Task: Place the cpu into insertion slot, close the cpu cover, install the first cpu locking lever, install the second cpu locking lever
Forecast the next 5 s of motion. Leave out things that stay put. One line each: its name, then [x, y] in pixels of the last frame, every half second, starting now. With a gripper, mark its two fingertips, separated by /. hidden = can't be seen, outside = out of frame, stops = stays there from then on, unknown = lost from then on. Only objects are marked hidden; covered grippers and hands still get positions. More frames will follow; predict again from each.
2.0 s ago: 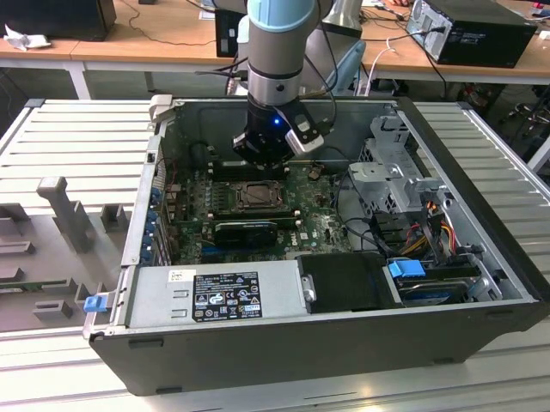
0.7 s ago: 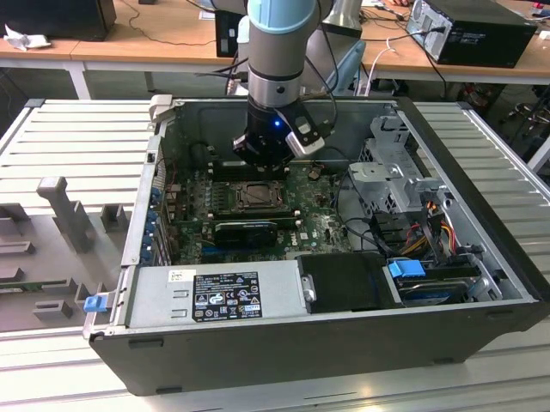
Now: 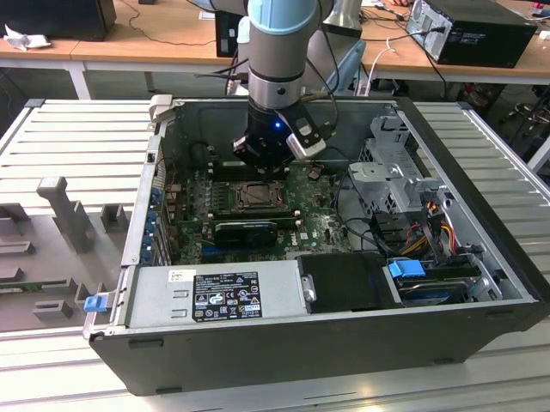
gripper: [267, 183]/[267, 183] [267, 179]/[267, 179] [268, 174]/[268, 174] [268, 175]/[268, 175] [268, 177]/[268, 177] [269, 174]/[268, 174] [269, 170]/[269, 170] [270, 176]/[270, 176] [271, 179]/[271, 179] [271, 184]/[270, 184] [271, 187]/[270, 187]

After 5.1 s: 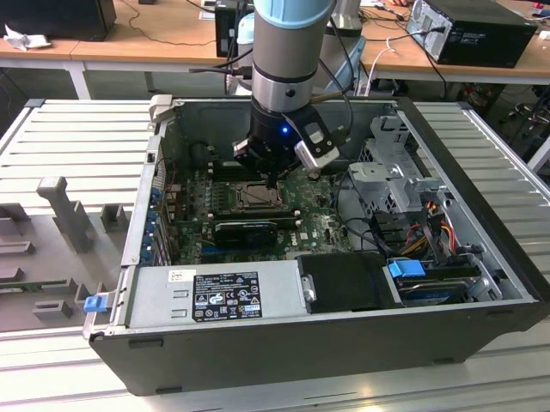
gripper: [271, 187]/[270, 187] [271, 187]/[270, 187] [271, 188]/[271, 188] [271, 190]/[271, 190] [271, 194]/[271, 194] [270, 198]/[270, 198] [260, 200]/[259, 200] [252, 204]/[252, 204] [250, 208]/[250, 208] [248, 209]/[247, 209] [243, 208]/[243, 208]

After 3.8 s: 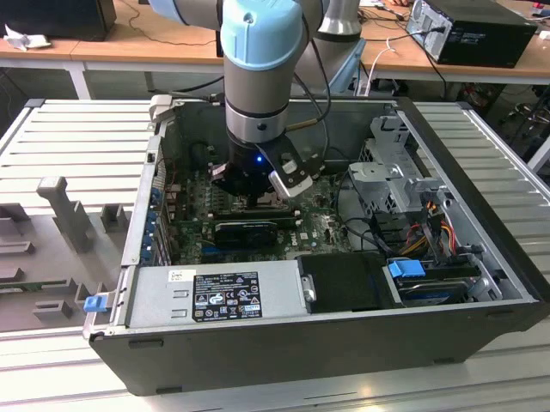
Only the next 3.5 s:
gripper: [252, 207]/[251, 207] [248, 208]/[248, 208] [246, 209]/[246, 209] [238, 209]/[238, 209] [237, 209]/[237, 209] [234, 207]/[234, 207] [234, 206]/[234, 206] [233, 198]/[233, 198]

